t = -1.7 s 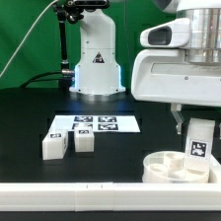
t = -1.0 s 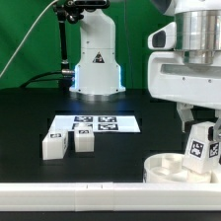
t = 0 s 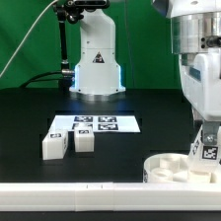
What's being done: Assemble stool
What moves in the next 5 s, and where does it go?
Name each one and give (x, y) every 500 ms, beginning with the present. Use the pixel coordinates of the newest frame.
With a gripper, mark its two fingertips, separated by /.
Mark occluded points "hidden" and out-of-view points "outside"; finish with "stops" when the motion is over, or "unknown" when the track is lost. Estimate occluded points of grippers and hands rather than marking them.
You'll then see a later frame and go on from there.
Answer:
gripper: (203, 135)/(207, 141) (201, 120)/outside (194, 124)/outside (200, 127)/outside (202, 129)/outside (204, 131)/outside (207, 137)/(219, 130) (205, 142)/(204, 133) (202, 145)/(201, 136) (200, 143)/(201, 138) (192, 143)/(207, 140)

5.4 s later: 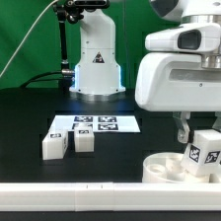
white tagged stool leg: (203, 153) (202, 153) (196, 152) (193, 151) (190, 151) (187, 151) stops
gripper: (190, 142)/(211, 142) (189, 141)/(214, 143) (189, 145)/(213, 148) (196, 144)/(216, 148) (198, 145)/(211, 149) (199, 145)/(208, 151) (203, 127)/outside (198, 127)/outside (193, 121)/outside (188, 123)/outside (184, 126)/outside

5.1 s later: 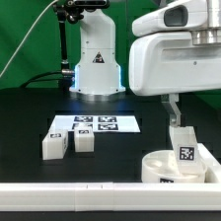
white tagged stool leg: (186, 150) (186, 150) (186, 150) (186, 150) (186, 151) (184, 151) (183, 151) (187, 151) (193, 151) (196, 152) (199, 152)
gripper: (183, 126)/outside (189, 129)/(209, 124) (197, 134)/(196, 128) (196, 141)/(194, 133) (194, 142)/(193, 136) (191, 141)/(192, 137) (187, 141)/(194, 137) (179, 140)/(199, 139) (183, 139)/(207, 139) (184, 138)/(209, 140) (186, 139)/(209, 141)

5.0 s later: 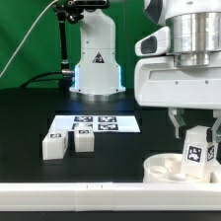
white tagged stool leg: (199, 152) (203, 152) (206, 152) (204, 152) stops
gripper: (186, 139)/(209, 141) (193, 138)/(208, 141) (199, 137)/(206, 141) (208, 136)/(208, 141) (212, 136)/(208, 141) (209, 130)/(209, 142) (187, 112)/(201, 121) (177, 116)/(200, 126) (152, 118)/(182, 127) (130, 117)/(165, 125) (124, 118)/(162, 124)

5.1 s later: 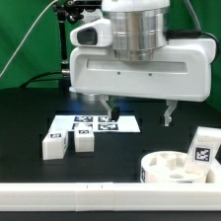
gripper: (120, 120)/(161, 124) (110, 123)/(152, 122) (74, 133)/(115, 131) (75, 132)/(114, 131) (71, 127)/(108, 128) (67, 128)/(104, 129) (70, 134)/(105, 134) (70, 136)/(105, 134) (70, 137)/(105, 134) (73, 137)/(108, 134) (70, 144)/(104, 142)

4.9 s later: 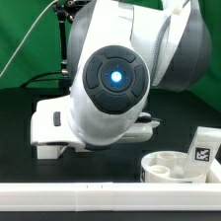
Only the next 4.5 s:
white tagged stool leg: (84, 138) hidden hidden (94, 119) (102, 114) (106, 118) (106, 127) (112, 128) (117, 126) (124, 124)
gripper: (69, 143)/(104, 142) (67, 147)/(101, 145) (75, 146)/(93, 146) (79, 134)/(98, 133) (86, 122)/(106, 122) (94, 123)/(115, 124) (94, 127)/(117, 127) (105, 117)/(128, 118) (105, 112)/(129, 113) (113, 109)/(137, 110)

